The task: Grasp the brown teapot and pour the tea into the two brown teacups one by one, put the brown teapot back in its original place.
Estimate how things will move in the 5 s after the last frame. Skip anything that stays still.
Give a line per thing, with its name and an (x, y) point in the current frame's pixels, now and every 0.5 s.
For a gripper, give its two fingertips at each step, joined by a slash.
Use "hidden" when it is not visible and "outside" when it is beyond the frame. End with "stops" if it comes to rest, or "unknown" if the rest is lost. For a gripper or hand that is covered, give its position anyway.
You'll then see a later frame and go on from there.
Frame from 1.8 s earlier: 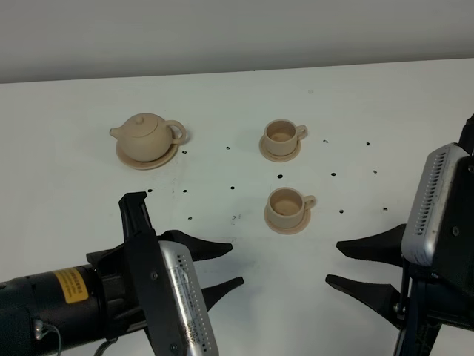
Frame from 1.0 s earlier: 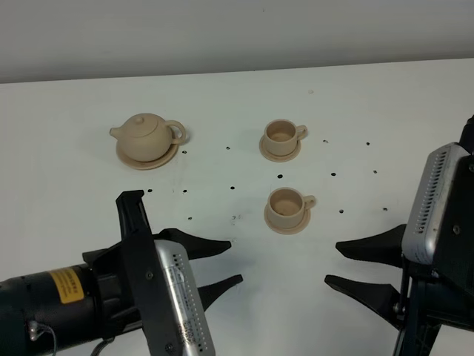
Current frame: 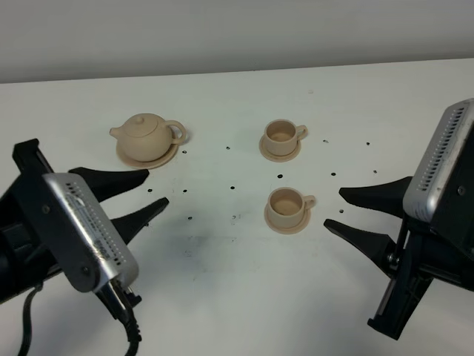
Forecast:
left gripper: (148, 172)/(168, 200) (100, 154)/(124, 181) (51, 135)/(81, 161) (50, 148)/(79, 172) (0, 122)/(16, 145) outside outside outside outside outside outside
right gripper: (339, 191)/(324, 222) (377, 162)/(358, 189) (416, 133)/(392, 157) (469, 113)/(441, 132) (473, 106)/(473, 124) outside outside outside outside outside outside

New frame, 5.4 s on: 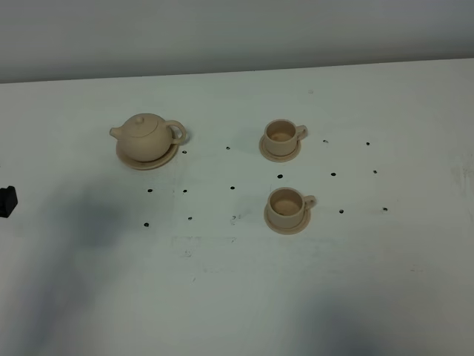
left gripper: outside outside outside outside outside outside (17, 129)/(54, 135) (38, 129)/(75, 135) (67, 118)/(103, 126) (73, 116)/(109, 123) (91, 103)/(122, 109)

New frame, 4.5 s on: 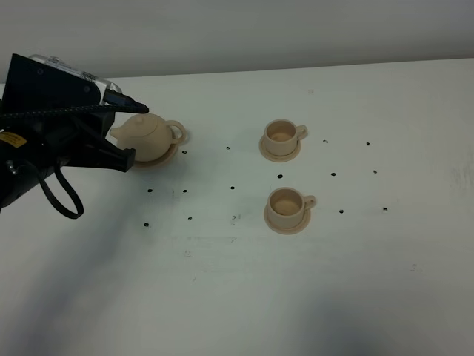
left gripper: (73, 116)/(108, 124) (90, 104)/(121, 110) (105, 92)/(133, 96) (114, 85)/(141, 88) (131, 85)/(156, 88) (146, 91)/(169, 95) (155, 92)/(177, 95) (157, 102)/(179, 105) (154, 106)/(177, 109) (154, 110)/(177, 113) (157, 112)/(180, 115)

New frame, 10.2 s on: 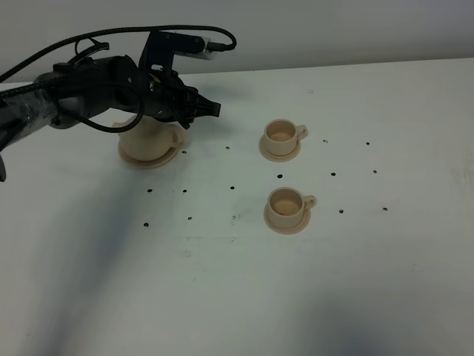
left gripper: (167, 116)/(188, 121) (167, 122)/(187, 127) (164, 125)/(185, 130) (164, 128)/(185, 133) (164, 131)/(185, 136) (161, 133)/(182, 138) (164, 133)/(184, 137) (167, 132)/(188, 137) (167, 141)/(187, 145) (165, 144)/(185, 148) (164, 146)/(184, 150)

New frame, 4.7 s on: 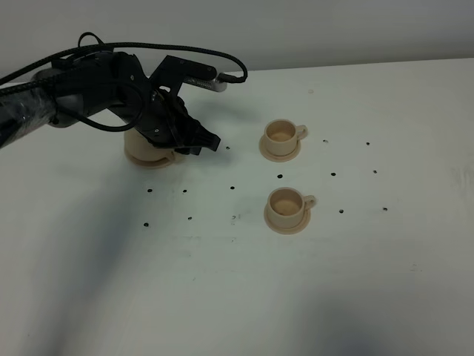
left gripper: (164, 145)/(184, 150) (164, 147)/(183, 151) (163, 148)/(182, 152) (163, 149)/(180, 153) (162, 151)/(175, 154) (154, 154)/(165, 156) (146, 156)/(156, 158) (141, 159)/(151, 161) (138, 158)/(148, 160) (134, 158)/(144, 160) (132, 156)/(141, 158)

